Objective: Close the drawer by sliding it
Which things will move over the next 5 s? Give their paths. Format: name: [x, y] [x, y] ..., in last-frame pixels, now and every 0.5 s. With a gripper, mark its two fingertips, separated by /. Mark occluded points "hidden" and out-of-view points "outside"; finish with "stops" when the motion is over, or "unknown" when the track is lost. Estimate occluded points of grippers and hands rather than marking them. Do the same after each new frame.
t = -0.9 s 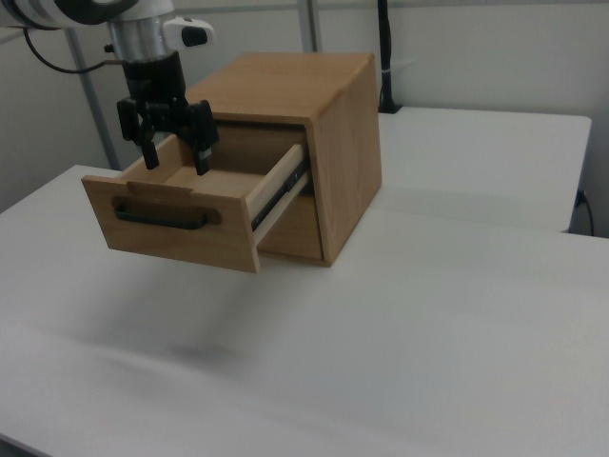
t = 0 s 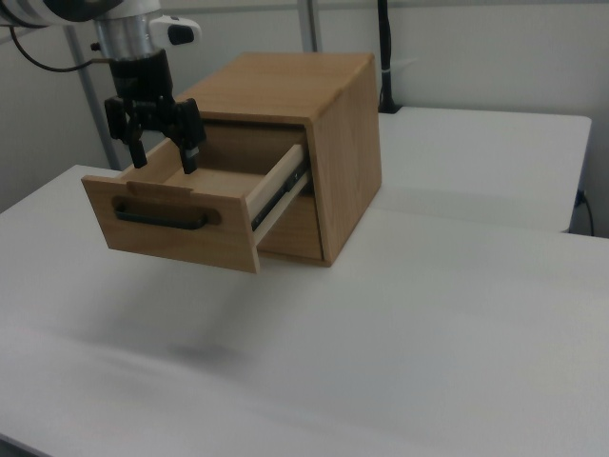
wooden drawer with black handle: [205, 194] [205, 194] [205, 194] [205, 194] [205, 194] [207, 192] [225, 176] [237, 164] [248, 153] [258, 142] [259, 142]
gripper: [191, 173]/[145, 168] [158, 196]/[129, 194] [136, 214]/[135, 214] [163, 219]/[163, 219] [153, 212]/[153, 212] [146, 237]/[146, 237] [172, 208]/[172, 208] [202, 192]/[202, 192] [223, 173]/[223, 173] [230, 168]/[230, 168] [188, 183]/[172, 180]

